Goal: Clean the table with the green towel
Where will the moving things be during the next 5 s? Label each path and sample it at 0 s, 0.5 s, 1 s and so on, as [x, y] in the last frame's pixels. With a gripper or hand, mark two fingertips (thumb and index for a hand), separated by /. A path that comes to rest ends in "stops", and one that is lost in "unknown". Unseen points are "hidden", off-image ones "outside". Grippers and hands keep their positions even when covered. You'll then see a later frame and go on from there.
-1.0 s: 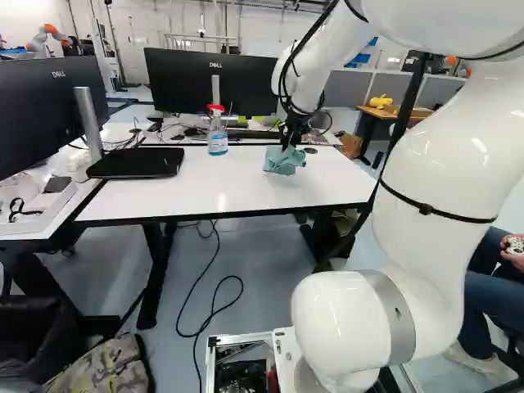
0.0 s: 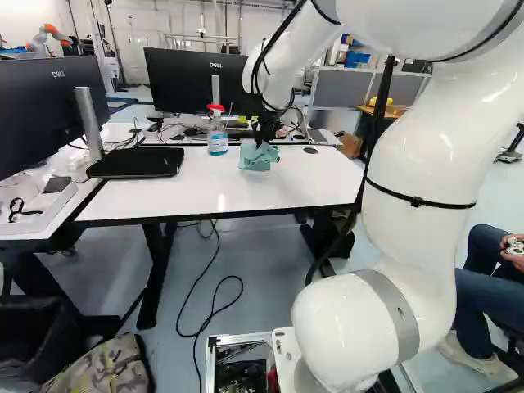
green towel: [258, 157] [246, 157] [238, 158] [238, 169] [239, 177] stops
human hand: [509, 249]/[501, 252] [509, 249]/[501, 252] [509, 249]/[501, 252] [510, 248]/[502, 252] [512, 246]/[502, 251] [514, 239]/[504, 245] [517, 230]/[509, 234] [519, 228]/[514, 231] outside outside outside
robot's right gripper: [259, 150]/[261, 150] [246, 150]/[249, 150] [237, 151]/[239, 151] [229, 151]/[247, 149] [223, 149]/[255, 146] [225, 151]/[257, 147] [230, 153]/[262, 150] [238, 158]/[269, 155] [247, 164]/[279, 162] [256, 170]/[289, 168] [263, 175]/[297, 174]

